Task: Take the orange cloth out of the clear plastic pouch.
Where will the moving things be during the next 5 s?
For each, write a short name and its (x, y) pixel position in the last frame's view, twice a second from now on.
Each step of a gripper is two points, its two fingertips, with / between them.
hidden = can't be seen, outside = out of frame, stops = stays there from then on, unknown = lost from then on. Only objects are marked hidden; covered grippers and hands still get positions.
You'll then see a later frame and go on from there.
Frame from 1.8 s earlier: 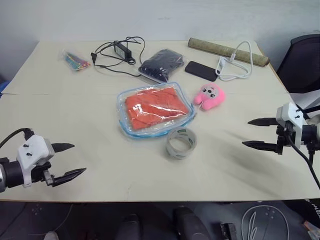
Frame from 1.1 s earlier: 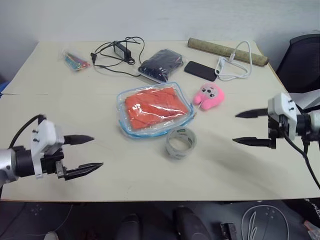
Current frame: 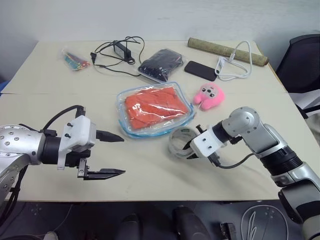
clear tape roll: (183, 143) (241, 127) (266, 137) (271, 140) (274, 141) (279, 143) (282, 145) (278, 143) stops
clear plastic pouch with blue trim: (156, 110) (157, 110) (156, 109) (155, 109) (157, 109) (162, 108) (164, 108) (150, 121) (149, 128) (149, 125) (149, 124)
orange cloth: (155, 107) (157, 107) (156, 107) (155, 107) (157, 106) (161, 105) (163, 104) (150, 116) (149, 123) (150, 120) (150, 119)
pink plush toy: (210, 97) (211, 97) (209, 97) (209, 97) (211, 97) (215, 97) (218, 97) (205, 108) (202, 124) (202, 127) (202, 128)
left gripper: (125, 140)/(126, 172) (142, 133)/(142, 165) (151, 129)/(151, 161) (139, 128)/(141, 158) (129, 124)/(133, 149) (144, 126)/(146, 143) (153, 131)/(154, 137) (132, 141)/(132, 144) (126, 145)/(125, 148) (130, 141)/(130, 150) (122, 128)/(125, 153)
right gripper: (183, 149)/(186, 158) (242, 135)/(240, 143) (265, 138)/(261, 152) (268, 107)/(264, 131) (244, 89)/(243, 118) (221, 102)/(223, 132) (209, 108)/(211, 139) (212, 106)/(212, 136) (214, 114)/(216, 142) (217, 120)/(216, 146) (214, 120)/(205, 139)

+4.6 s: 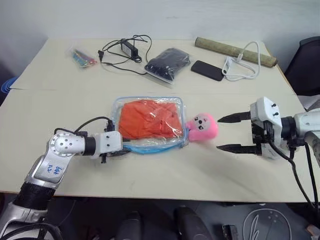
clear plastic pouch with blue trim: (149, 125) (149, 124) (147, 125) (144, 126) (139, 127) (139, 125) (138, 123) (139, 124) (142, 126) (144, 128) (146, 129)
orange cloth: (150, 119) (150, 119) (148, 121) (145, 122) (142, 125) (140, 123) (139, 121) (140, 121) (143, 123) (146, 124) (147, 125)
pink plush toy: (202, 127) (202, 128) (191, 139) (178, 152) (154, 176) (152, 174) (150, 171) (135, 167) (110, 160) (85, 154) (88, 156)
left gripper: (131, 140)/(131, 151) (120, 125)/(123, 153) (120, 128)/(125, 156) (119, 131)/(124, 158) (118, 134)/(125, 160) (133, 143)/(138, 167) (148, 151)/(152, 174) (136, 152)/(139, 170) (111, 150)/(114, 162) (87, 149)/(89, 153) (91, 151)/(93, 157)
right gripper: (217, 121)/(216, 147) (213, 120)/(202, 137) (201, 132)/(195, 145) (189, 146)/(187, 155) (163, 170)/(166, 175) (165, 152)/(168, 166) (166, 134)/(170, 156) (169, 134)/(174, 151) (175, 136)/(178, 147) (181, 138)/(183, 142) (182, 135)/(185, 142)

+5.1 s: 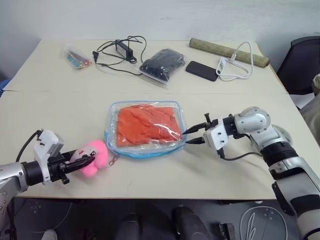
clear tape roll: (274, 140) (276, 142) (279, 145) (281, 146) (281, 146) (281, 146) (279, 145) (277, 143) stops
clear plastic pouch with blue trim: (146, 129) (149, 129) (152, 129) (156, 126) (160, 122) (162, 120) (161, 119) (158, 119) stops
orange cloth: (147, 125) (151, 125) (153, 125) (156, 122) (160, 118) (161, 116) (160, 116) (157, 116) (157, 117) stops
pink plush toy: (90, 157) (97, 162) (104, 164) (104, 162) (105, 161) (106, 161) (110, 161) (116, 159) (118, 157) stops
left gripper: (93, 151)/(95, 158) (104, 145)/(109, 162) (124, 137)/(125, 161) (134, 134)/(135, 150) (142, 132)/(142, 138) (146, 131)/(146, 133) (149, 129)/(149, 132) (154, 128)/(154, 130) (154, 130)/(155, 132) (153, 131)/(154, 133) (152, 131)/(153, 133)
right gripper: (182, 134)/(185, 143) (190, 138)/(194, 157) (198, 145)/(200, 172) (197, 146)/(197, 168) (191, 150)/(191, 161) (178, 141)/(175, 146) (173, 123)/(165, 135) (167, 121)/(161, 135) (160, 119)/(161, 137) (165, 121)/(166, 140) (166, 127)/(169, 140)

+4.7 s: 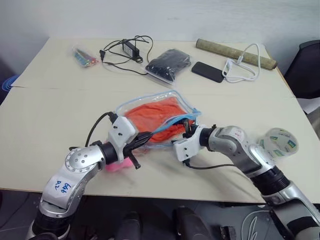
clear plastic pouch with blue trim: (157, 119) (157, 120) (155, 119) (154, 119) (154, 120) (157, 121) (161, 122) (162, 118) (154, 115) (157, 112) (157, 109)
orange cloth: (157, 119) (155, 119) (153, 117) (152, 117) (153, 118) (158, 122) (160, 125) (168, 141) (194, 139) (222, 120) (222, 115)
pink plush toy: (118, 157) (118, 157) (119, 157) (120, 157) (123, 157) (122, 157) (122, 158) (120, 155) (111, 157) (103, 159) (108, 158)
left gripper: (152, 132)/(153, 134) (153, 130)/(153, 133) (155, 128)/(156, 131) (154, 129)/(155, 131) (149, 134)/(149, 136) (141, 132)/(142, 134) (149, 127)/(150, 129) (146, 126)/(146, 128) (131, 131)/(132, 133) (120, 134)/(121, 136) (131, 132)/(132, 134)
right gripper: (170, 122)/(171, 142) (163, 130)/(167, 140) (154, 123)/(157, 135) (151, 123)/(153, 133) (156, 131)/(157, 134) (162, 135)/(164, 138) (164, 138)/(166, 142) (179, 153)/(180, 156) (211, 139)/(212, 141) (238, 115)/(239, 118) (237, 113)/(238, 116)

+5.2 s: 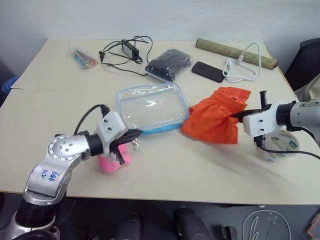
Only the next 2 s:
clear plastic pouch with blue trim: (153, 108) (153, 106) (154, 106) (167, 125) (157, 125)
orange cloth: (215, 117) (214, 122) (220, 125) (222, 110) (220, 118)
pink plush toy: (114, 157) (114, 157) (114, 157) (110, 167) (106, 161)
left gripper: (142, 130)/(142, 133) (141, 132)/(142, 134) (134, 128)/(135, 130) (142, 140)/(142, 143) (130, 143)/(130, 145)
right gripper: (230, 116)/(232, 118) (230, 121)/(231, 124) (235, 125)/(237, 127) (234, 123)/(234, 126) (226, 127)/(219, 143)

